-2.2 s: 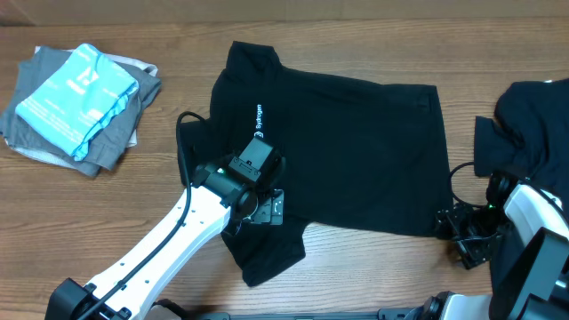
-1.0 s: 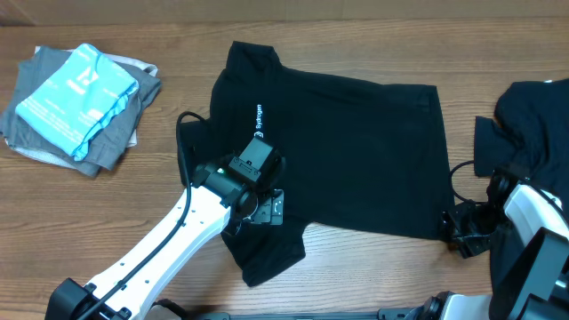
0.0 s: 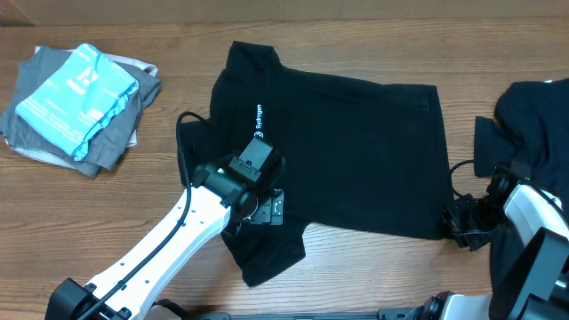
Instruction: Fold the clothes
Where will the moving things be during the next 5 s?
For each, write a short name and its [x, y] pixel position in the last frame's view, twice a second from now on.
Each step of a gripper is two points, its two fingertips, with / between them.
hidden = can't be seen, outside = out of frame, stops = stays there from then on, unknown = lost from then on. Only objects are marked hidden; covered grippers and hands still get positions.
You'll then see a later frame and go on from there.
black polo shirt with white logo: [317, 156] [317, 156] [317, 156] [317, 156] [317, 156] [317, 156] [317, 157] [316, 159] [313, 166] [310, 173] [312, 162]
robot's left gripper: [227, 211]/[272, 211] [228, 209]/[273, 209] [231, 209]/[276, 208] [236, 246]/[280, 239] [235, 271]/[273, 259] [232, 275]/[269, 261] [240, 278]/[261, 269] [239, 280]/[239, 280] [227, 281]/[228, 281] [222, 285]/[223, 285] [224, 218]/[224, 218]
robot's right gripper: [439, 227]/[446, 238] [442, 230]/[443, 231] [441, 234]/[442, 234] [441, 233]/[442, 234] [441, 234]/[442, 234] [441, 233]/[442, 234] [441, 233]/[442, 234] [445, 233]/[445, 233] [453, 229]/[453, 229] [457, 231]/[457, 231] [452, 195]/[452, 195]

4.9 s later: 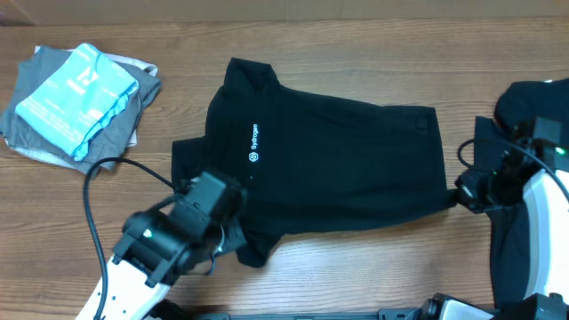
black polo shirt with white logo: [311, 165] [315, 152] [315, 150] [315, 150] [315, 150] [315, 150] [313, 150] [312, 150] [312, 152] [313, 156] [317, 157]
robot's left gripper: [229, 232]/[229, 232] [214, 179]/[215, 179] [212, 178]/[212, 178] [211, 168]/[211, 168] [208, 159]/[210, 158] [207, 159]/[215, 156] [198, 142]/[228, 133] [234, 194]/[235, 194] [220, 211]/[223, 210] [198, 218]/[201, 217] [183, 181]/[185, 180]
robot's right gripper: [457, 201]/[457, 201] [447, 168]/[447, 169] [443, 154]/[443, 155] [426, 157]/[427, 157] [428, 154]/[428, 155] [428, 153]/[429, 154] [428, 136]/[454, 156] [433, 178]/[433, 178] [431, 187]/[431, 187] [437, 195]/[437, 195] [440, 174]/[442, 175]

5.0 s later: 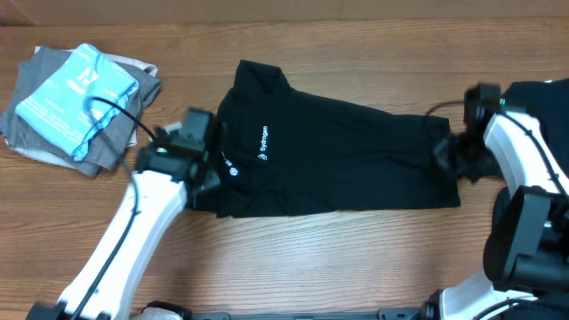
robot's left gripper: [183, 181]/[185, 180] [107, 183]/[125, 160] [85, 205]/[111, 162] stops
robot's right gripper: [440, 174]/[442, 175] [322, 155]/[330, 154] [244, 182]/[257, 174] [242, 186]/[254, 178] [239, 173]/[251, 165] [245, 173]/[256, 166] [244, 173]/[256, 165] [245, 172]/[256, 165] [249, 167]/[261, 160] [255, 170]/[257, 169] [263, 162]/[263, 162]

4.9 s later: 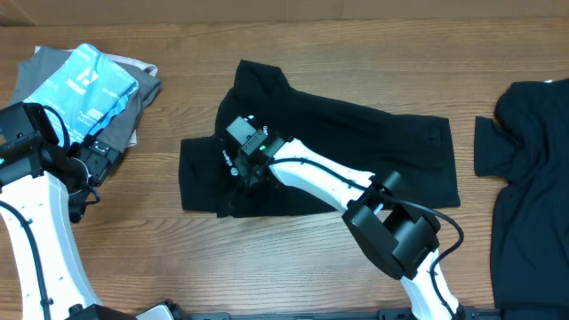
robot's right gripper: [262, 165]/[262, 165] [262, 154]/[262, 154] [272, 139]/[274, 138] [266, 138]/[273, 134] [259, 160]/[270, 155] [243, 170]/[257, 155] [238, 183]/[250, 167] [242, 172]/[243, 171] [251, 150]/[251, 150] [255, 143]/[256, 142] [258, 142]/[278, 128]

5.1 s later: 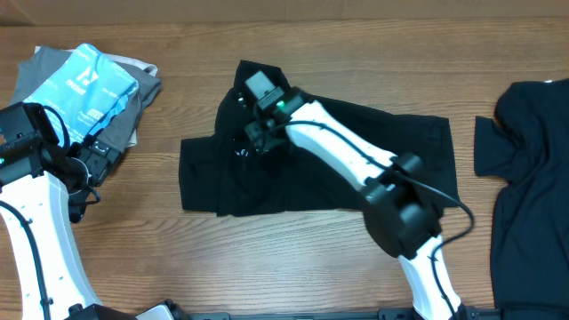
robot's left gripper: [86, 205]/[112, 162] [86, 205]/[112, 162] [83, 191]/[108, 148] [141, 196]/[181, 169] [161, 200]/[182, 190] [182, 216]/[209, 206] [193, 210]/[225, 203] [189, 211]/[224, 203] [188, 210]/[223, 202] [192, 208]/[218, 202] [187, 220]/[217, 213]
robot's right gripper: [265, 142]/[288, 128] [372, 110]/[420, 112] [430, 99]/[477, 112] [431, 99]/[477, 112] [431, 99]/[477, 112] [431, 99]/[477, 112] [419, 137]/[466, 151] [445, 177]/[474, 192] [433, 201]/[452, 213] [439, 202]/[445, 206] [438, 202]/[445, 206]

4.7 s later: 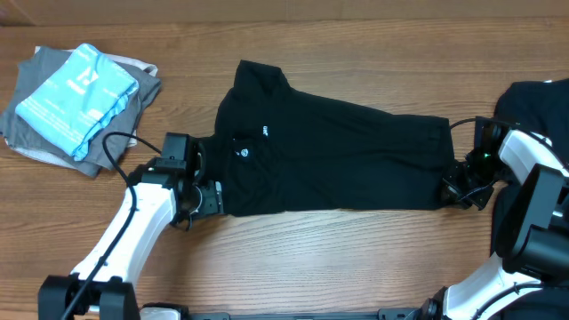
robot's left gripper: [191, 214]/[219, 207] [175, 221]/[208, 211] [169, 205]/[202, 192] [192, 207]/[200, 204] [185, 204]/[186, 204] [171, 203]/[171, 203] [164, 205]/[179, 199] [157, 136]/[189, 125] [219, 71]/[251, 71] [229, 58]/[247, 63] [218, 74]/[240, 80]
robot's right gripper: [438, 202]/[445, 206] [438, 201]/[445, 206] [437, 200]/[445, 206] [436, 200]/[445, 206] [440, 201]/[441, 201] [441, 200]/[442, 200] [437, 193]/[451, 204] [448, 141]/[485, 165] [453, 114]/[487, 135] stops

